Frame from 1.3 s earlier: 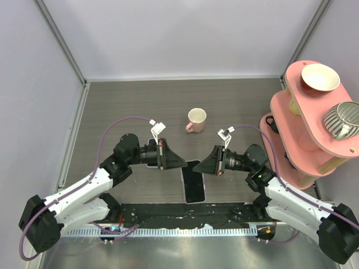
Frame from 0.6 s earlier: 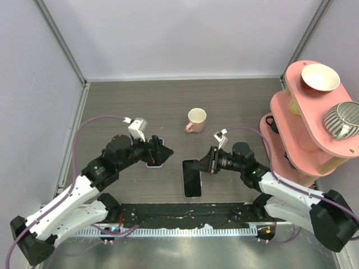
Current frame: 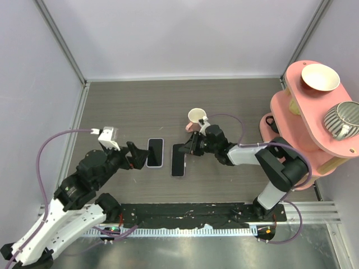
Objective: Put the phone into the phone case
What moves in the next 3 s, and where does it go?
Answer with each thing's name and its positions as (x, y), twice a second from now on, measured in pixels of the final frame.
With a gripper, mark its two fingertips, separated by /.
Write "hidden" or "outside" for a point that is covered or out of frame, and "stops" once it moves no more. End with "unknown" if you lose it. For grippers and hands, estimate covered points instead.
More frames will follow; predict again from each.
black phone with pale rim: (178, 160) (173, 153) stops
robot's left gripper: (131, 148)/(149, 150) (122, 148)/(140, 151) (123, 148)/(141, 151) (124, 148)/(142, 151) (128, 148)/(146, 151) stops
robot's right gripper: (180, 150)/(182, 150) (175, 142)/(179, 143) (176, 143)/(181, 143) (185, 145)/(188, 146) (200, 150)/(213, 144) (212, 146)/(229, 145) (209, 145)/(225, 144)

